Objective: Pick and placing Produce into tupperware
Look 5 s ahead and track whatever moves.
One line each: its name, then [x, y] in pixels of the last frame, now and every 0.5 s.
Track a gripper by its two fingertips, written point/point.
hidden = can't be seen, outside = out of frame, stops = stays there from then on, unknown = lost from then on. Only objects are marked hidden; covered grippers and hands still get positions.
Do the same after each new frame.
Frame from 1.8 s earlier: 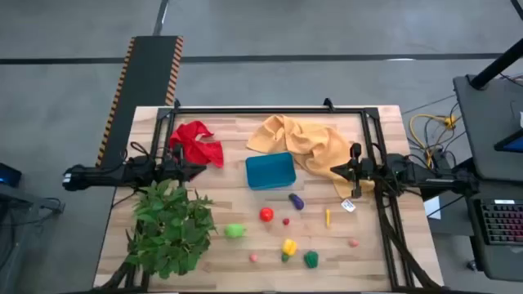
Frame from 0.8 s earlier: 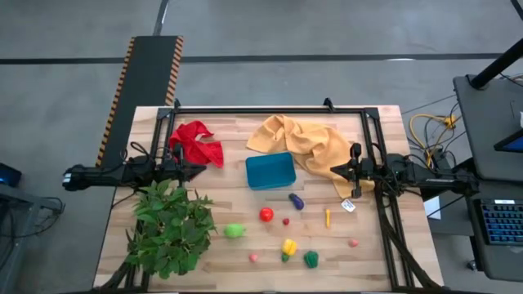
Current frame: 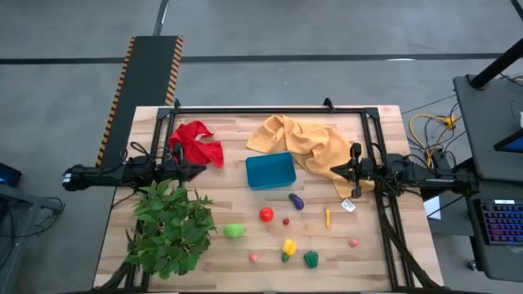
robot's left gripper: [206, 169]/[206, 169] [206, 169]/[206, 169] [206, 169]/[206, 169] [206, 169]/[206, 169] [206, 168]/[206, 168] [202, 160]/[202, 160] [205, 152]/[206, 162] stops
robot's right gripper: [330, 169]/[330, 169] [330, 169]/[330, 169] [330, 169]/[330, 169] [330, 169]/[330, 169] [330, 169]/[330, 169] [350, 154]/[350, 152] [330, 164]/[330, 156] [333, 180]/[336, 175] [332, 202]/[337, 199] [329, 212]/[336, 209] [326, 217]/[337, 215]

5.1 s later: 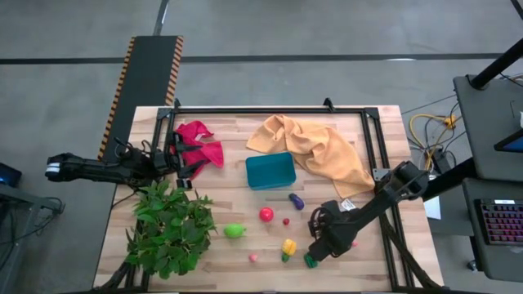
thin yellow toy vegetable: hidden hidden hidden hidden hidden [303, 193] [291, 190] [275, 186] hidden hidden hidden
robot's right gripper: [328, 216]/[338, 214] [325, 215]/[334, 214] [327, 215]/[333, 213] [330, 214]/[331, 214] [318, 202]/[318, 202] [301, 190]/[301, 189] [289, 187]/[289, 187] [271, 185]/[271, 185] [273, 164]/[273, 164] [280, 159]/[280, 159] [279, 157]/[279, 157]

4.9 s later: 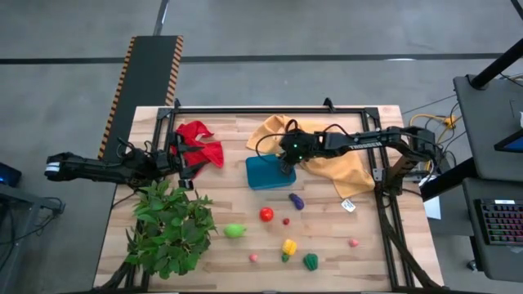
robot's right gripper: [279, 157]/[279, 157] [279, 157]/[280, 156] [275, 157]/[279, 151] [302, 171]/[305, 161] [311, 192]/[315, 182] [298, 203]/[307, 189] [292, 207]/[303, 194] [293, 210]/[304, 198] [295, 208]/[302, 200] stops

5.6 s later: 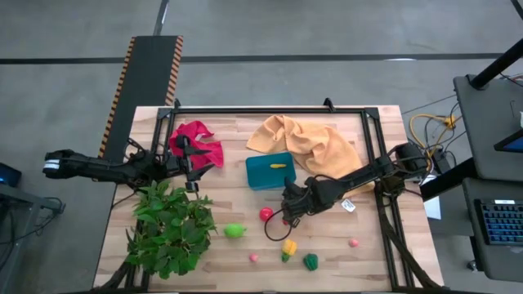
purple toy eggplant: hidden [287, 193] [276, 167] hidden hidden hidden hidden hidden [281, 170] stops
robot's right gripper: [292, 204]/[295, 200] [290, 197]/[293, 193] [279, 171]/[282, 166] [282, 165]/[285, 161] [283, 165]/[286, 161] [282, 165]/[287, 159] [276, 165]/[282, 155] [281, 195]/[285, 183] [284, 222]/[286, 210] [285, 226]/[287, 214] [283, 228]/[285, 217]

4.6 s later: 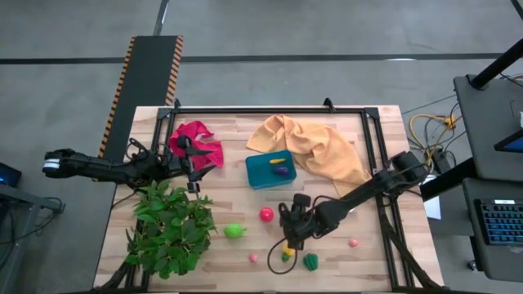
robot's right gripper: [286, 227]/[288, 215] [284, 228]/[286, 217] [284, 226]/[286, 217] [285, 224]/[285, 219] [276, 188]/[278, 184] [279, 163]/[281, 160] [282, 158]/[284, 154] [281, 159]/[285, 152] [282, 172]/[285, 164] [321, 226]/[318, 215] [342, 231]/[347, 223]

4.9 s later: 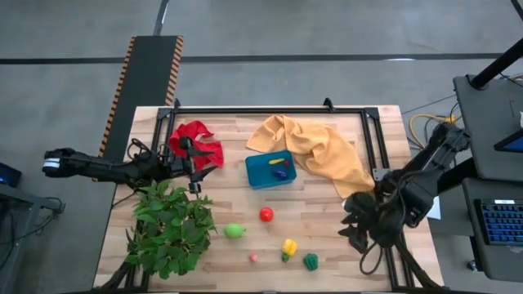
small pink toy fruit: [353, 243] hidden hidden hidden hidden hidden hidden [320, 217] [321, 221] hidden hidden
robot's right gripper: [339, 232]/[342, 222] [350, 236]/[360, 233] [349, 244]/[359, 242] [349, 241]/[359, 240] [348, 244]/[358, 242] [345, 239]/[348, 239] [320, 219]/[322, 218] [318, 216]/[318, 213] [317, 221]/[317, 218] [298, 181]/[298, 179] [285, 157]/[285, 155]

